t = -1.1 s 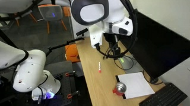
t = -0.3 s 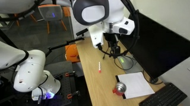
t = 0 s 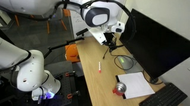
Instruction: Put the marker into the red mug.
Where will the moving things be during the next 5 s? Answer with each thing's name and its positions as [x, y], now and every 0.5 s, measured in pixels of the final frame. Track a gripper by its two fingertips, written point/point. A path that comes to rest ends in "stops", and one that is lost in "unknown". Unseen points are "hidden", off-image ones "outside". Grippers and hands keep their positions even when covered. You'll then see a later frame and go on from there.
gripper: [111, 51]/[104, 44] [104, 56]/[96, 53] [103, 57]/[95, 54] [104, 58]/[96, 57] [105, 62]/[97, 62] [102, 62]/[99, 63] [101, 63]/[100, 63] [101, 63]/[99, 63] [102, 65]/[97, 65] [100, 65]/[99, 65] [105, 64]/[103, 64]

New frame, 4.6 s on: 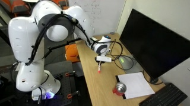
white marker with red cap: [99, 68] [103, 67] [106, 66] [111, 65] [118, 65] [120, 70] [121, 75] [122, 81] [124, 85] [125, 85] [123, 86]
gripper: [100, 65]/[99, 65] [106, 64]/[104, 63] [109, 63]/[108, 62] [115, 64]/[114, 63] [122, 64]/[122, 63] [124, 68]/[125, 67] [123, 75]/[124, 74] [123, 81]/[124, 80] [126, 85]/[128, 85] [129, 84]/[131, 83] [128, 85]/[130, 84]

